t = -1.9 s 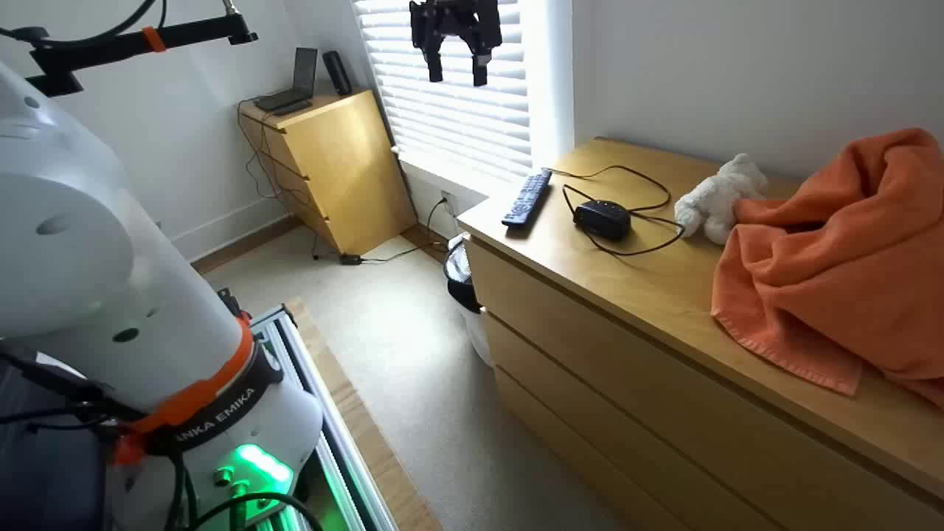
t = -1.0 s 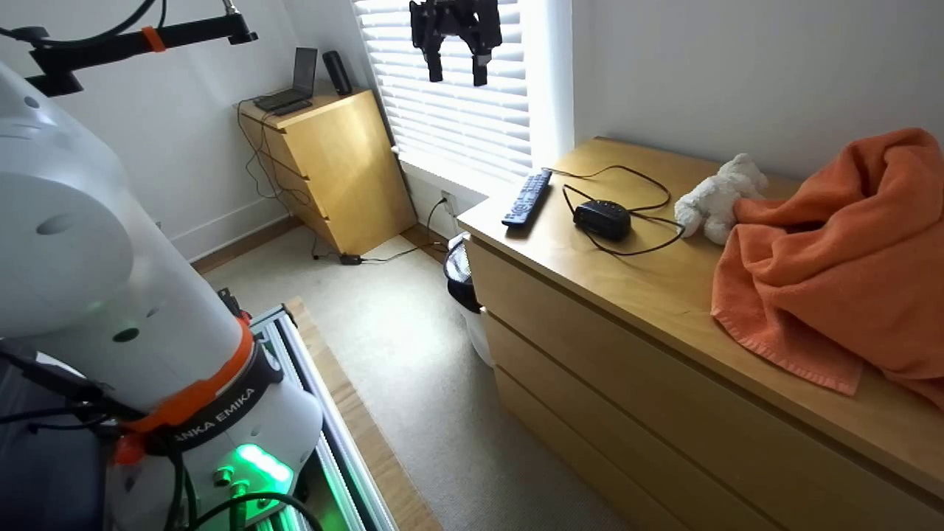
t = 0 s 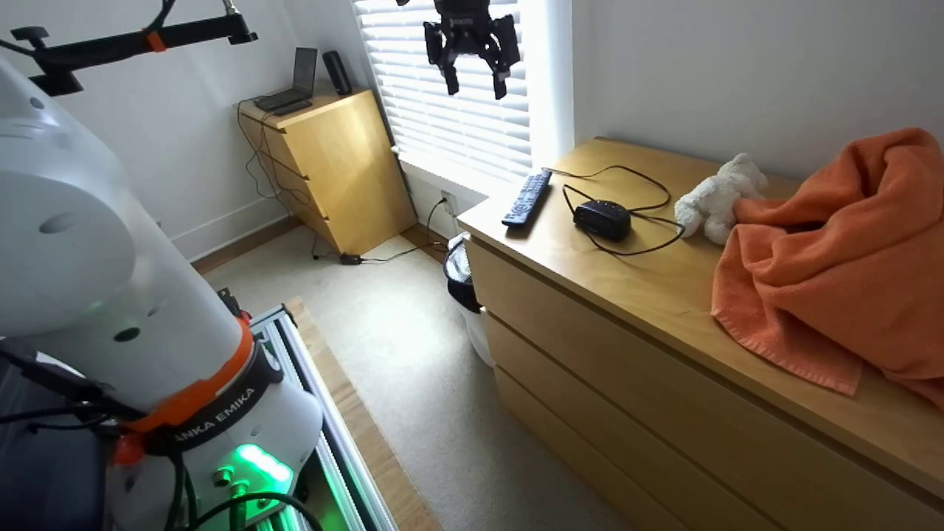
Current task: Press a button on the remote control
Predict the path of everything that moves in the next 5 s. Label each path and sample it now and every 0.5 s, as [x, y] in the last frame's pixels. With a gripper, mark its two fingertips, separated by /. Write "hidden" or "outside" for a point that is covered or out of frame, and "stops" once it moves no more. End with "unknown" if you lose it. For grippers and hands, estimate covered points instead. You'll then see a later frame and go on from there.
gripper: [502, 99]/[458, 97] [504, 131]/[462, 127] [501, 152]/[484, 150] [504, 159]/[503, 159] [506, 167]/[505, 167] [506, 167]/[506, 167] [498, 176]/[497, 176] [506, 183]/[506, 183] [510, 187]/[510, 187] stops

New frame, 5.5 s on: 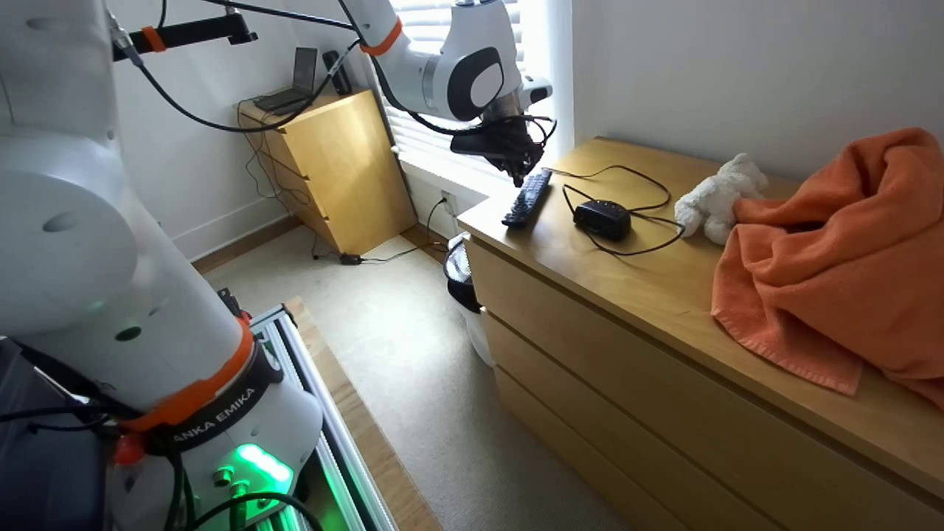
gripper: [519, 187]/[518, 187] [518, 189]/[518, 189] [519, 190]/[519, 190] [522, 185]/[522, 185] [522, 188]/[522, 188] [522, 189]/[522, 189] [522, 189]/[522, 189] [522, 190]/[521, 189] [522, 190]/[522, 189] [526, 187]/[526, 187] [521, 164]/[521, 164]

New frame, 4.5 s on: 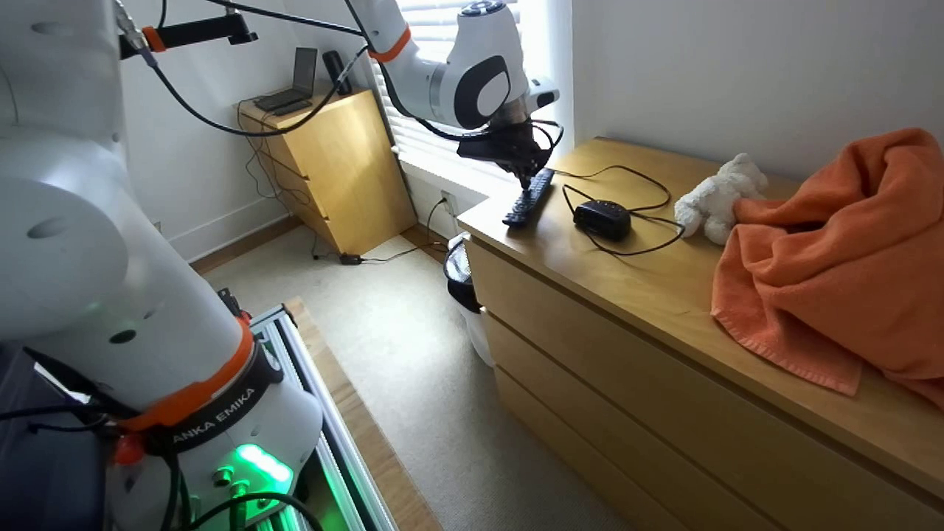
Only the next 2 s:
gripper: [525, 188]/[525, 188] [523, 166]/[522, 166] [523, 147]/[505, 145] [533, 129]/[487, 119] [512, 119]/[467, 109]

